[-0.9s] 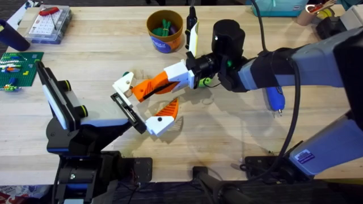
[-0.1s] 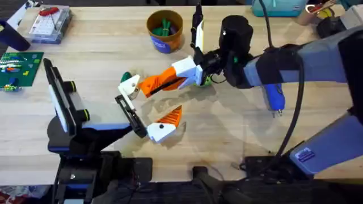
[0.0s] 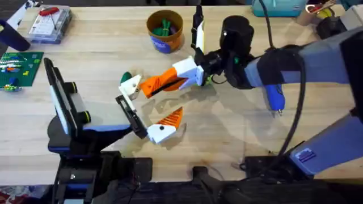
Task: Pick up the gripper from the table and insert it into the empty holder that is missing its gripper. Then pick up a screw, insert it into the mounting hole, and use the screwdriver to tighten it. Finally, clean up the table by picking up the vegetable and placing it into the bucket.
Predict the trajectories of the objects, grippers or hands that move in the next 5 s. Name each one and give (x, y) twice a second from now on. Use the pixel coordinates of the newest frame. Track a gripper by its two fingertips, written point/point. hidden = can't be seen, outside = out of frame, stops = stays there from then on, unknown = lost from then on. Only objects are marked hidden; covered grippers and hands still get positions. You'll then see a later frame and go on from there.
orange ribbed gripper finger: (151, 86) (168, 93) (168, 101) (166, 99) (165, 97) (162, 97) (160, 96) (160, 95) (159, 95) (158, 94) (156, 93)
robot's left gripper: (165, 84)/(184, 109) (172, 90)/(187, 120) stops
robot's right gripper: (164, 84)/(164, 84) (181, 92)/(181, 92) (179, 100)/(179, 100) (178, 97)/(178, 97) (178, 98)/(178, 98) (174, 98)/(174, 98) (171, 96)/(171, 96) (171, 95)/(171, 95) (170, 96)/(170, 96) (168, 94)/(168, 94) (167, 94)/(167, 94)

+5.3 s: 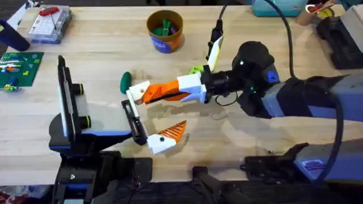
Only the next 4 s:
robot's right gripper: (165, 93)/(165, 93) (160, 93)/(160, 93) (157, 92)/(157, 92) (157, 92)/(157, 92) (157, 92)/(157, 92) (152, 87)/(160, 100) (151, 86)/(160, 100) (175, 63)/(183, 82) (222, 63)/(243, 70)

